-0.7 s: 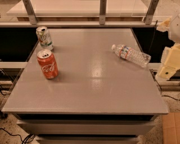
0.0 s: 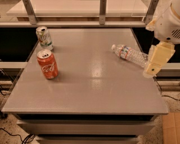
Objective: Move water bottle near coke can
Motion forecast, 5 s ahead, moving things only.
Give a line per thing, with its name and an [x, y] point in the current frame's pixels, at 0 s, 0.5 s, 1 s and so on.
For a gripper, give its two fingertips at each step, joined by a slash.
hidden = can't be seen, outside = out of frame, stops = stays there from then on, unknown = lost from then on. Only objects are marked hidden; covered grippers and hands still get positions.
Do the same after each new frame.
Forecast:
clear plastic water bottle: [132, 55] [132, 55] [132, 55] [132, 55] [132, 55] [131, 56] [131, 58] [130, 58] [127, 56] [122, 54] [114, 55]
robot gripper: [147, 75]/[147, 28] [139, 74]/[141, 30] [130, 72]/[134, 32] [128, 70]/[134, 35] [127, 69]/[134, 39] [128, 68]/[133, 44] [128, 66]/[131, 49] [127, 65]/[129, 52] [125, 62]/[126, 50] [120, 61]/[121, 49] [113, 61]/[112, 49]

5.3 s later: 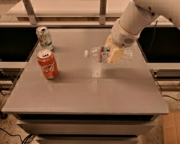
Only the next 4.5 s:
clear plastic water bottle: [110, 55] [102, 57] [95, 58] [86, 59] [76, 60] [70, 60] [68, 61] [66, 61] [65, 61] [68, 63]
red coke can: [48, 64] [48, 64] [48, 64] [44, 64] [41, 64] [38, 64] [36, 64] [35, 65] stops
robot gripper: [109, 62]/[107, 49] [103, 63]/[100, 50] [96, 65]/[93, 51] [87, 66]/[84, 53] [79, 66]/[75, 54] [72, 67]/[68, 55] [70, 67]/[67, 55] [69, 68]/[65, 56] [67, 68]/[64, 56] [71, 75]/[64, 49]

